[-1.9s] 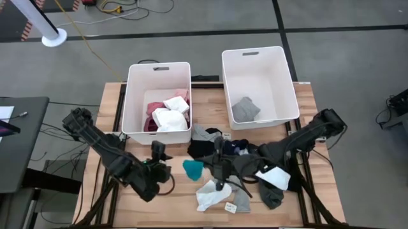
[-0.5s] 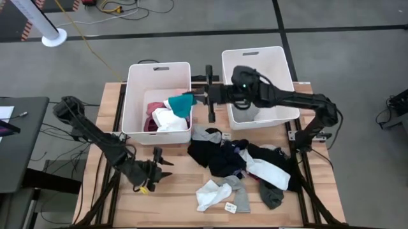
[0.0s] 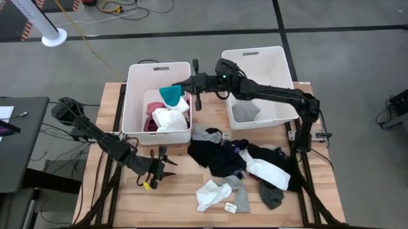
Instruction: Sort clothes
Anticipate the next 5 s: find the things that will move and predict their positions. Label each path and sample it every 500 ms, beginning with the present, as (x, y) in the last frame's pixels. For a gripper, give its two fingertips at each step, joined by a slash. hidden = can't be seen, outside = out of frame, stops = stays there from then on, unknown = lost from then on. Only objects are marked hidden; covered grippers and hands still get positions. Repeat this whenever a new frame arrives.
teal sock: (171, 95) (161, 95) (171, 87) (175, 94) (180, 97) stops
robot's left gripper: (178, 166)/(176, 174) (180, 166)/(178, 174) (182, 168)/(180, 176) (183, 169)/(181, 176) stops
robot's right gripper: (173, 87)/(173, 86) (163, 86)/(163, 86) (171, 81)/(171, 80) (177, 90)/(178, 82) (184, 86)/(186, 78) (186, 87)/(187, 78) (202, 105)/(201, 94) (229, 145)/(225, 134) (239, 174)/(233, 162) (239, 189)/(235, 178) (230, 207)/(225, 197)

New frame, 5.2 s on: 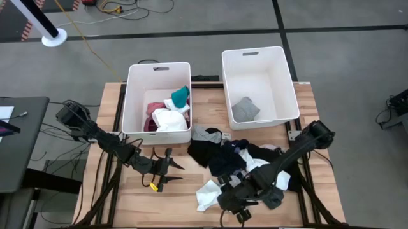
short white sock: (212, 194) (212, 194) (212, 194) (211, 195) (210, 195) (210, 195) (210, 193) (208, 190) (202, 180) stops
robot's left gripper: (185, 170)/(183, 178) (185, 170)/(183, 178) (184, 172)/(182, 181) (184, 173)/(182, 181) (184, 173)/(182, 181) (186, 178)/(183, 186) (187, 178)/(184, 187) (190, 176)/(184, 190) (194, 171)/(190, 186) (201, 169)/(199, 182) (200, 175)/(200, 176)
robot's right gripper: (225, 209)/(221, 198) (220, 206)/(216, 196) (217, 199)/(214, 189) (218, 195)/(216, 189) (217, 196)/(217, 195) (217, 195)/(217, 195) (214, 188)/(214, 188) (208, 180)/(208, 180) (202, 170)/(202, 170) (201, 167)/(201, 167) (205, 173)/(205, 173)

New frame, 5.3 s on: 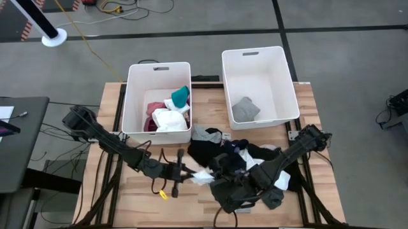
short white sock: (202, 177) (198, 170) (189, 151) (180, 137) (169, 118) (165, 108) (161, 100) (158, 99) (155, 102) (152, 104) (151, 106)
robot's left gripper: (200, 175)/(200, 175) (192, 167)/(192, 167) (185, 146)/(185, 147) (176, 131)/(176, 131) (165, 104)/(165, 104) (161, 96)/(161, 96) (155, 86)/(155, 86) (154, 89)/(154, 89) (151, 93)/(151, 93) (152, 98)/(152, 99) (153, 97)/(154, 102)
robot's right gripper: (212, 175)/(212, 175) (222, 179)/(221, 172) (234, 181)/(234, 173) (245, 184)/(245, 177) (251, 190)/(251, 183) (256, 191)/(257, 184) (265, 194)/(266, 187) (269, 194)/(272, 187) (263, 193)/(266, 186) (259, 186)/(261, 181) (259, 181)/(265, 172)

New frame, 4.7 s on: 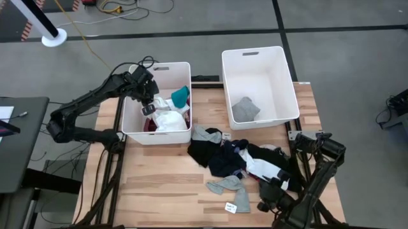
long white sock: (265, 170) (265, 170) (265, 170) (265, 169) (264, 169) (262, 169) (259, 169) (255, 171) (248, 175) (241, 180) (240, 180)
robot's left gripper: (153, 98)/(153, 100) (154, 97)/(156, 103) (161, 94)/(163, 100) (169, 100)/(170, 107) (177, 113)/(176, 121) (179, 121)/(177, 128) (179, 126)/(177, 133) (179, 129)/(177, 136) (179, 129)/(177, 137) (179, 132)/(176, 140) (179, 138)/(175, 148)
robot's right gripper: (259, 181)/(263, 175) (259, 176)/(265, 168) (257, 169)/(262, 162) (259, 168)/(262, 163) (261, 165)/(261, 165) (258, 167)/(258, 167) (253, 168)/(253, 168) (251, 168)/(251, 168) (246, 175)/(248, 171) (237, 192)/(238, 184) (237, 194)/(238, 183)

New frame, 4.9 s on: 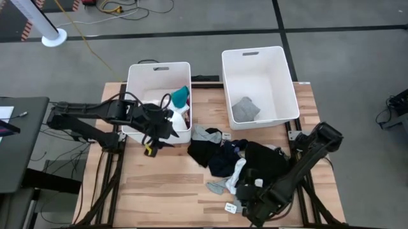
long white sock: (240, 180) (240, 180) (239, 180) (239, 179) (237, 178) (232, 175) (230, 173) (229, 173) (227, 179) (220, 177) (202, 162)
robot's left gripper: (179, 138)/(175, 147) (184, 146)/(177, 159) (188, 158)/(181, 170) (192, 162)/(186, 174) (197, 174)/(189, 185) (210, 171)/(205, 183) (221, 176)/(217, 189) (224, 170)/(223, 183) (225, 174)/(224, 178) (220, 173)/(220, 174) (202, 156)/(202, 156)
robot's right gripper: (236, 194)/(238, 182) (237, 192)/(238, 185) (238, 189)/(238, 188) (238, 189)/(238, 189) (232, 190)/(232, 190) (231, 184)/(231, 184) (231, 179)/(231, 179) (228, 177)/(228, 177) (227, 178)/(227, 178) (232, 181)/(231, 179) (234, 185)/(234, 174)

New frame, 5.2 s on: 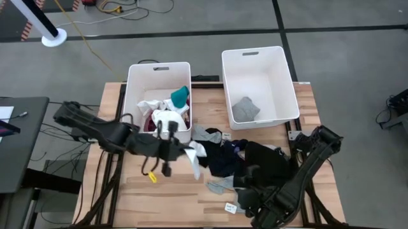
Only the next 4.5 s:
long white sock: (194, 156) (177, 129) (163, 110) (161, 106) (163, 107) (164, 108) (165, 109) stops
robot's left gripper: (194, 149)/(194, 149) (169, 113)/(169, 113) (154, 92)/(154, 92) (153, 87)/(153, 87) (154, 89)/(154, 89) (156, 93)/(156, 93) (157, 97)/(158, 98) (159, 103)/(159, 103) (158, 102)/(160, 105) (155, 96)/(157, 101)
robot's right gripper: (235, 187)/(236, 176) (239, 188)/(240, 178) (239, 188)/(240, 178) (239, 189)/(239, 178) (239, 190)/(240, 179) (238, 190)/(240, 179) (239, 191)/(240, 180) stops

